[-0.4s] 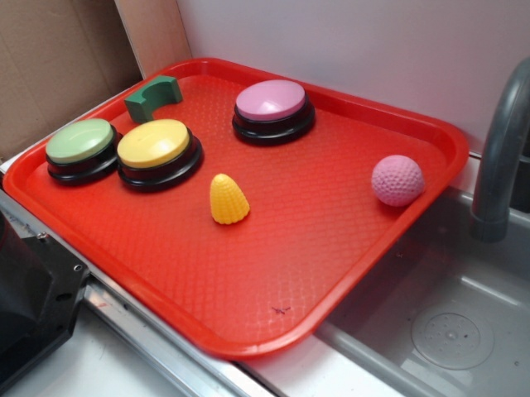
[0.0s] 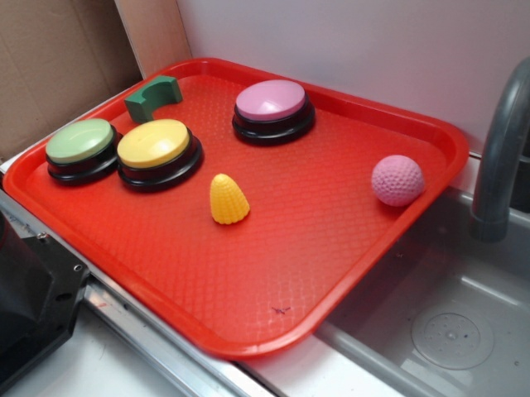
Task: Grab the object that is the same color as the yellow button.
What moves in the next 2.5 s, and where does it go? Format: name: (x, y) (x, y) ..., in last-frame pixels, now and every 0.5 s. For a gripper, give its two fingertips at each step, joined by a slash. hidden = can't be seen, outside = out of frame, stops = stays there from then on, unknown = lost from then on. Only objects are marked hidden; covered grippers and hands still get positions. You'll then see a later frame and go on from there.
yellow toy corn tip: (228, 201) (228, 201) (229, 200) (239, 200) (248, 200) (256, 200)
robot's right gripper: outside (186, 106)/(203, 142) (219, 194)/(231, 231) (225, 192)/(237, 234) (241, 206)/(255, 244) (236, 214)/(248, 244)

